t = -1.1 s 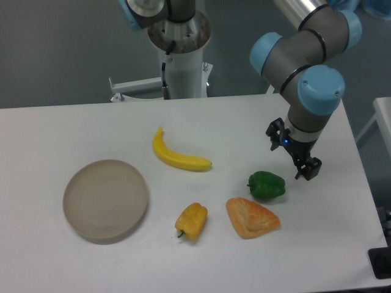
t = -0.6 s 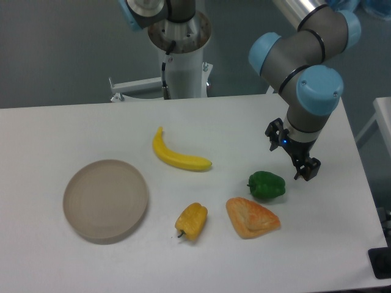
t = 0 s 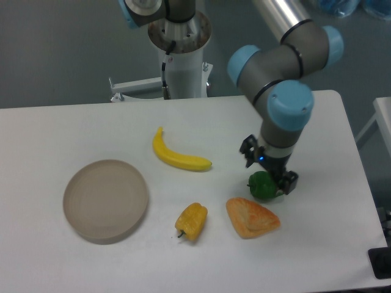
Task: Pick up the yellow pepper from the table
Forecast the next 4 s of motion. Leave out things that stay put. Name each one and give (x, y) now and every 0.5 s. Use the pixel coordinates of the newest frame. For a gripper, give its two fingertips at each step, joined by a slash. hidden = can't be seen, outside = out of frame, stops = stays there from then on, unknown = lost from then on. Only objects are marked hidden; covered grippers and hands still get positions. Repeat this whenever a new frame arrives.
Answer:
yellow pepper: (192, 221) (192, 221) (192, 221) (192, 221) (191, 222) (203, 215) (233, 195) (250, 184) (268, 173)
gripper: (275, 191)/(249, 168) (239, 213)/(209, 193) (216, 221)/(186, 203) (208, 224)/(180, 207) (203, 223)/(183, 211) (206, 218)/(199, 214) (245, 189)/(239, 184) (272, 171)/(266, 166) (275, 174)/(269, 169)

